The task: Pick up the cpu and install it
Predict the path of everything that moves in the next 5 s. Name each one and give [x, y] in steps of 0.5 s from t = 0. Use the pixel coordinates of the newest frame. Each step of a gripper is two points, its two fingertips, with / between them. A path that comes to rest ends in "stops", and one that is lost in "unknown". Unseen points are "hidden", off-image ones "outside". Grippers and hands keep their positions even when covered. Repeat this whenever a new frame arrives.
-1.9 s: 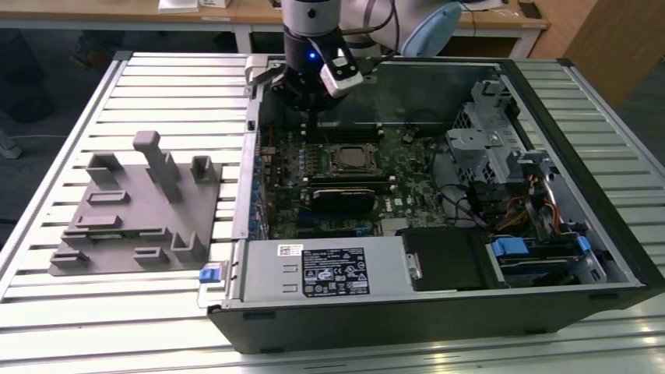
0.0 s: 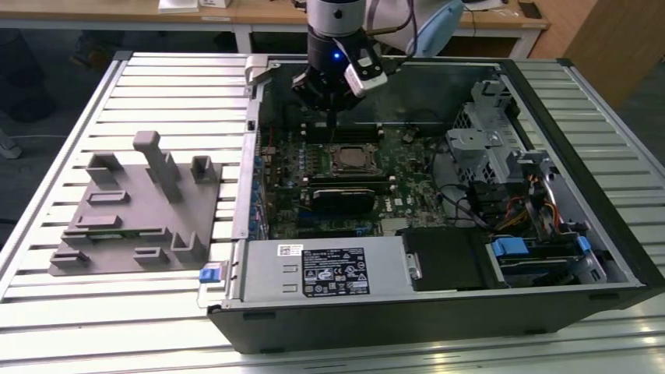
metal CPU socket locking lever: [332, 131] [348, 136] stops
gripper: [332, 129]/[332, 129] [338, 128]/[337, 128] [338, 125]/[337, 125] [341, 126]/[340, 126] [343, 128]/[343, 128] [346, 130]/[346, 130] [348, 131]/[348, 132] stops

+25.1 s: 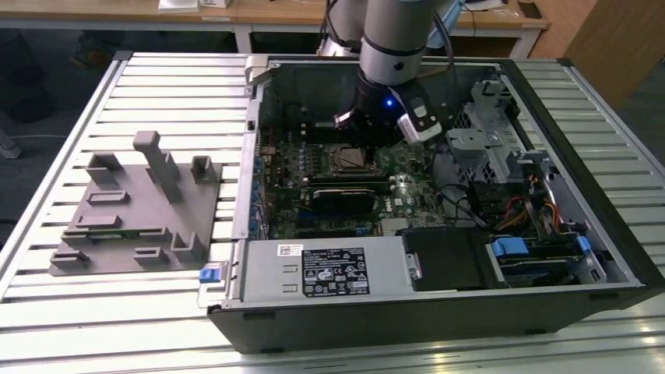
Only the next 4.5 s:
gripper: [367, 163]/[367, 163] [367, 166]/[367, 166] [366, 167]/[366, 167] [359, 168]/[359, 168] [354, 169]/[354, 169] [351, 170]/[351, 170] [350, 172]/[350, 172] [350, 172]/[350, 173] stops

